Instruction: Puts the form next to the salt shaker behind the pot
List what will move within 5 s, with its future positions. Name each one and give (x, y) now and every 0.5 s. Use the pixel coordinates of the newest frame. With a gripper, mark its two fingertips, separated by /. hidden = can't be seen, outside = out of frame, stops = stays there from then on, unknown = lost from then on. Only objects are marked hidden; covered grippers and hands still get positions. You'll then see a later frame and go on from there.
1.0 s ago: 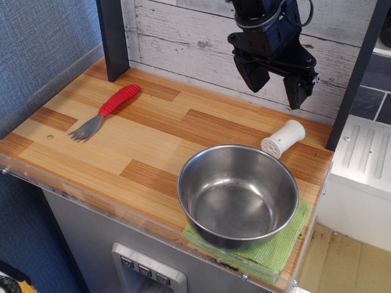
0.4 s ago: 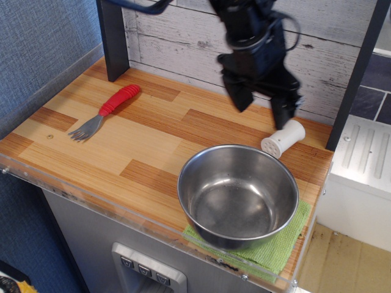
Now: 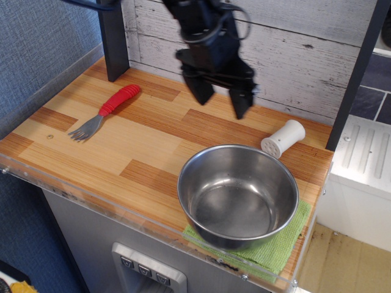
red-handled fork: (106, 112) (106, 112) (106, 112) (106, 112) (106, 112) (110, 113) (119, 117) (143, 109) (167, 101) (202, 119) (222, 140)
black robot gripper: (202, 104)/(239, 119) (148, 88)/(183, 102) (103, 92)/(139, 107) (88, 96)/(124, 108) (86, 104)/(120, 116) (100, 113)/(120, 120) (111, 118)/(127, 123) (135, 110)/(152, 116) (159, 103)/(176, 109) (195, 120)/(211, 127) (214, 140)/(230, 147)

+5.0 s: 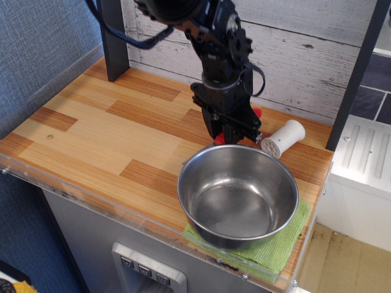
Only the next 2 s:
red-handled fork: (222, 140) (229, 144) stops
black robot gripper: (214, 140)/(230, 147) (220, 143)/(241, 151) (216, 140)/(252, 155) (211, 118)/(246, 136) (209, 105)/(244, 121)

